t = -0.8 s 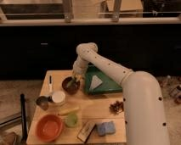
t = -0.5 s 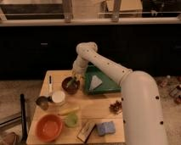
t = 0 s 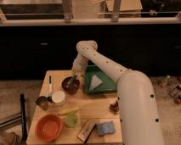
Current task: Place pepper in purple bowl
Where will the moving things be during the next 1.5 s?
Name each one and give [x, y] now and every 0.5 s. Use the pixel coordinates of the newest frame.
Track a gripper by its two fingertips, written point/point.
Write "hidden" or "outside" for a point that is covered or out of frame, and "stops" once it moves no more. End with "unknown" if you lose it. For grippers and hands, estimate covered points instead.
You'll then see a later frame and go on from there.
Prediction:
robot gripper: [71, 74]/[81, 78] [71, 74]/[81, 78] [67, 75]/[79, 80] [63, 75]/[77, 81]

